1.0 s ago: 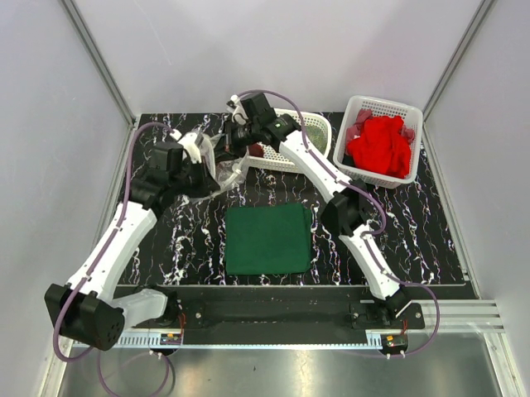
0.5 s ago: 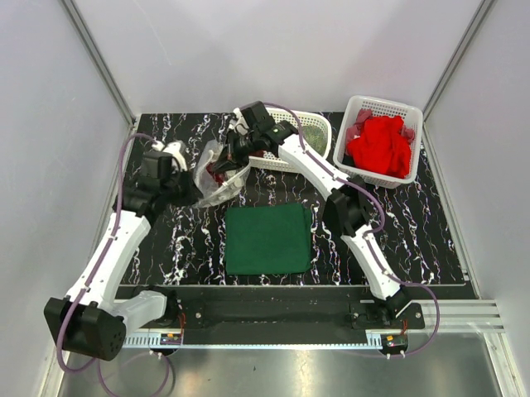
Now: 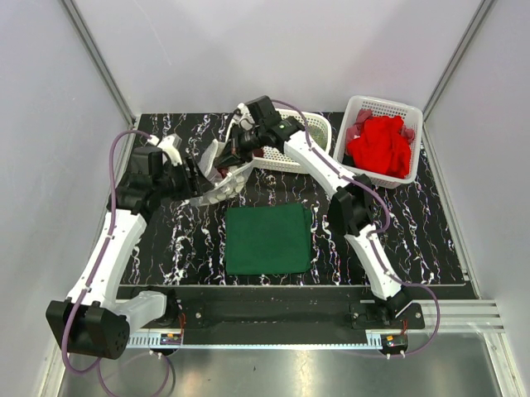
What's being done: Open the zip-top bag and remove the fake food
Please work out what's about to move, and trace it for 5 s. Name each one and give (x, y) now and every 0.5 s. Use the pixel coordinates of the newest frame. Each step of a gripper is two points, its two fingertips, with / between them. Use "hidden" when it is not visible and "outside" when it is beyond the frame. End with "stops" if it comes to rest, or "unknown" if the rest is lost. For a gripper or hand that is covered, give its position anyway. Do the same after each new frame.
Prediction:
clear zip-top bag with white dots: (220, 175) (228, 165) (235, 162) (229, 160) (226, 166) (227, 180) (226, 186) (227, 189) (224, 192) (223, 193) (191, 182)
bunch of fake red grapes: (222, 171) (231, 161) (231, 163) (226, 163) (226, 166) (230, 172) (228, 178) (229, 181) (233, 184) (228, 174) (251, 117)
robot's left gripper: (196, 189)/(212, 185) (185, 197)/(209, 190) (189, 195)/(210, 190) (206, 195)/(220, 187) (187, 201)/(195, 196) (199, 173)/(220, 169) (205, 168)/(226, 161) (218, 167)/(233, 161) (223, 167)/(223, 167) (212, 176)/(212, 176) (192, 160)/(192, 160)
robot's right gripper: (216, 166)/(216, 166) (224, 154)/(224, 154) (233, 153)/(233, 153) (231, 152)/(231, 152) (227, 155)/(227, 155) (226, 160)/(226, 160) (227, 170)/(227, 170) (228, 172)/(228, 172) (234, 177)/(234, 177) (231, 166)/(231, 166) (250, 102)/(250, 102)

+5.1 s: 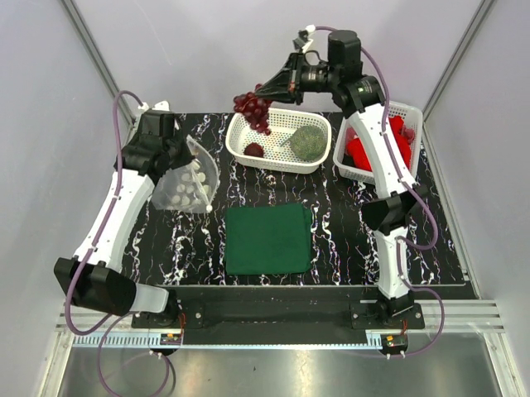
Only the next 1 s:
clear zip-top bag with white dots: (187, 180) (173, 183) (186, 183)
bunch of fake red grapes: (253, 110) (280, 127) (279, 141)
robot's left gripper: (189, 156)/(189, 156) (177, 158)/(177, 158) (169, 160)/(197, 154)
robot's right gripper: (256, 95)/(256, 95) (282, 121)/(282, 121) (286, 133)/(298, 142)

